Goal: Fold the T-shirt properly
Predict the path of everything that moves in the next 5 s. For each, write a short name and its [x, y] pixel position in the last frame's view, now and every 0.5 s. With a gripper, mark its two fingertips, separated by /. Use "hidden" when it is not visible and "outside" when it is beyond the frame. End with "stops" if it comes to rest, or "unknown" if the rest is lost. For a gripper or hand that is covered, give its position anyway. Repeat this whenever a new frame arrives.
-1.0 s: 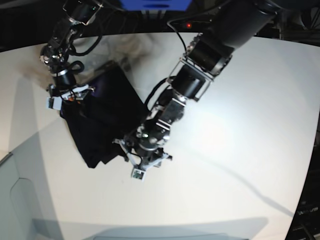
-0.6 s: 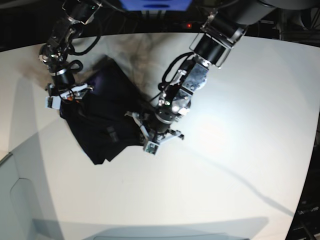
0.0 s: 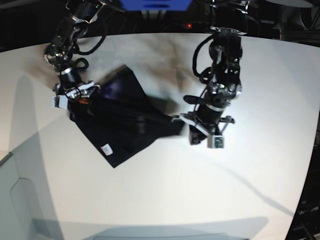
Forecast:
black T-shirt with colorful print: [119, 118] [117, 118] [117, 118] [117, 118] [117, 118] [117, 118] [118, 118] [120, 117] [128, 116] stops
robot's left gripper: [201, 145]/[199, 145] [244, 140]/[232, 144] [280, 95]/[269, 100] [286, 87]/[276, 92] [286, 88]/[276, 93] [286, 88]/[275, 93] [286, 88]/[275, 93] [283, 87]/[272, 92] [284, 86]/[273, 92] [283, 83]/[273, 88] [286, 79]/[275, 85]
robot's right gripper: [92, 109]/[78, 108] [92, 108]/[78, 108] [123, 124]/[105, 131] [161, 118]/[147, 130] [158, 124]/[154, 127] [160, 140]/[159, 141] [167, 146]/[153, 157] [81, 144]/[66, 148] [84, 103]/[69, 106] [109, 108]/[92, 115] [161, 84]/[147, 93]

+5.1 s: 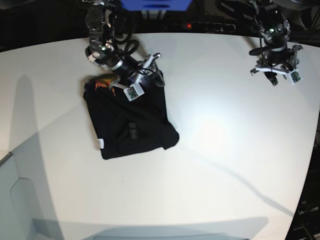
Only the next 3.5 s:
robot's left gripper: [286, 79]/[276, 85] [285, 80]/[278, 84] [281, 82]/[281, 82] [281, 82]/[281, 82] [281, 85]/[281, 85] [281, 85]/[281, 85] [281, 84]/[281, 84] [281, 79]/[281, 79]
robot's right gripper: [163, 84]/[149, 92] [159, 112]/[144, 124] [152, 126]/[139, 137] [155, 122]/[143, 131] [149, 134]/[148, 135] [150, 139]/[147, 142] [168, 137]/[159, 145] [171, 131]/[169, 132]

